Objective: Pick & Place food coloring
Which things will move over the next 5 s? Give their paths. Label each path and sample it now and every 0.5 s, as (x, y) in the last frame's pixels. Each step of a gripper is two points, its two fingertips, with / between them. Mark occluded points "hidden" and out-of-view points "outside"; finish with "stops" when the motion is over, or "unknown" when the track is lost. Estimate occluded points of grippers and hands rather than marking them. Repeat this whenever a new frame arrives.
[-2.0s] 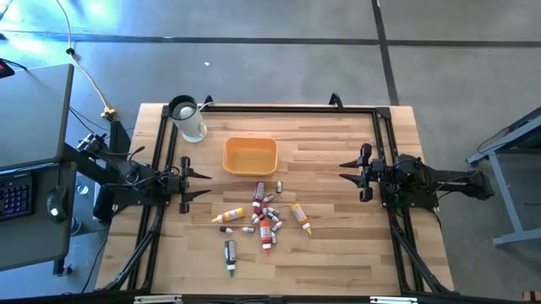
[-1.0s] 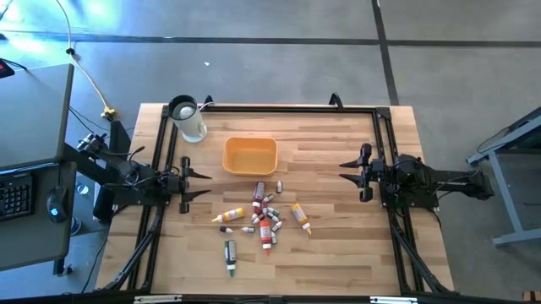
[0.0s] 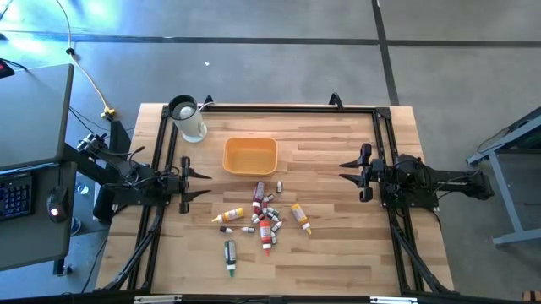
robot's left gripper: (211, 179)/(211, 191) (211, 179)/(211, 191) (211, 179)/(211, 191) (210, 177)/(210, 189) (203, 183)/(201, 196) (205, 177)/(203, 189) (199, 150)/(202, 160) (191, 142)/(195, 152) (193, 144)/(196, 154) (201, 145)/(205, 156) (210, 154)/(215, 166)
robot's right gripper: (339, 174)/(339, 166) (339, 174)/(339, 166) (339, 174)/(339, 166) (339, 174)/(339, 166) (339, 174)/(339, 166) (339, 174)/(339, 166) (339, 174)/(339, 166) (340, 173)/(340, 165) (353, 150)/(357, 142) (346, 155)/(347, 146) (298, 168)/(299, 160)

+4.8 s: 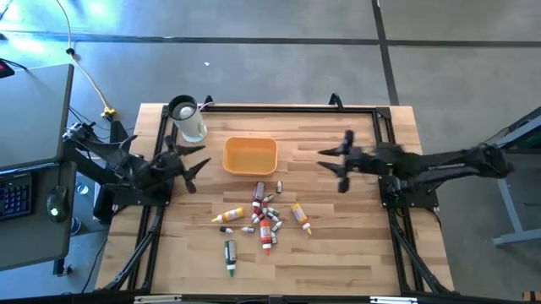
robot's right gripper: (314, 162)/(315, 153) (284, 174)/(284, 166) (268, 197)/(265, 189) (258, 210)/(252, 200) (260, 208)/(253, 202) (260, 204)/(252, 198) (261, 210)/(252, 205) (261, 205)/(256, 202) (262, 200)/(254, 196) (265, 201)/(257, 197) (266, 197)/(259, 193)

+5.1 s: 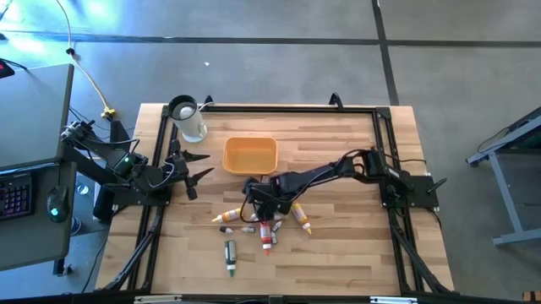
dark red food coloring bottle: (261, 189) (259, 184) (254, 172) (249, 160) (243, 147) (240, 147) (244, 153) stops
robot's right gripper: (266, 198)/(259, 194) (260, 194)/(255, 191) (243, 172)/(240, 165) (245, 148)/(244, 141) (237, 147)/(236, 140) (230, 146)/(230, 140) (230, 142)/(231, 138) (249, 152)/(247, 143) (257, 151)/(255, 142) (256, 152)/(254, 144) (259, 150)/(257, 141)

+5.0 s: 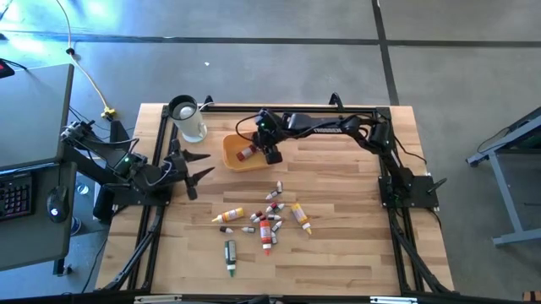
dark red food coloring bottle: (248, 153) (248, 153) (248, 151) (248, 149) (248, 147) (252, 146) (254, 135) (256, 142) (256, 146) stops
robot's left gripper: (211, 154)/(215, 165) (223, 139)/(230, 147) (243, 141)/(247, 148) (246, 145)/(251, 152) (250, 144)/(254, 150) (256, 146)/(259, 151) (257, 133)/(259, 139) (263, 141)/(264, 147) (262, 143)/(263, 149) stops
robot's right gripper: (259, 150)/(257, 141) (260, 141)/(258, 134) (275, 117)/(275, 115) (289, 107)/(289, 107) (311, 88)/(311, 88) (307, 101)/(307, 101) (307, 112)/(307, 112) (288, 138)/(288, 138) (275, 144)/(276, 139) (258, 151)/(259, 140) (257, 150)/(258, 141)

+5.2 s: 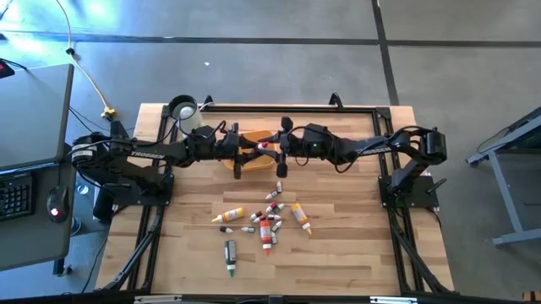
dark red food coloring bottle: (257, 149) (258, 147) (258, 147) (260, 146) (263, 145) (266, 144) (267, 140) (267, 140) (267, 141) (267, 139) (267, 144)
robot's left gripper: (263, 146)/(264, 153) (263, 145)/(264, 152) (263, 145)/(264, 152) (262, 143)/(264, 151) (259, 134)/(263, 147) (263, 126)/(267, 140) (246, 125)/(251, 138) (244, 124)/(249, 138) (244, 124)/(249, 138) (242, 128)/(247, 141) (229, 183)/(228, 194)
robot's right gripper: (258, 150)/(259, 142) (259, 147)/(261, 137) (259, 145)/(261, 138) (260, 145)/(261, 138) (265, 145)/(267, 138) (261, 141)/(263, 134) (261, 134)/(264, 129) (263, 136)/(265, 130) (262, 139)/(265, 130) (260, 138)/(262, 127) (258, 167)/(259, 154)

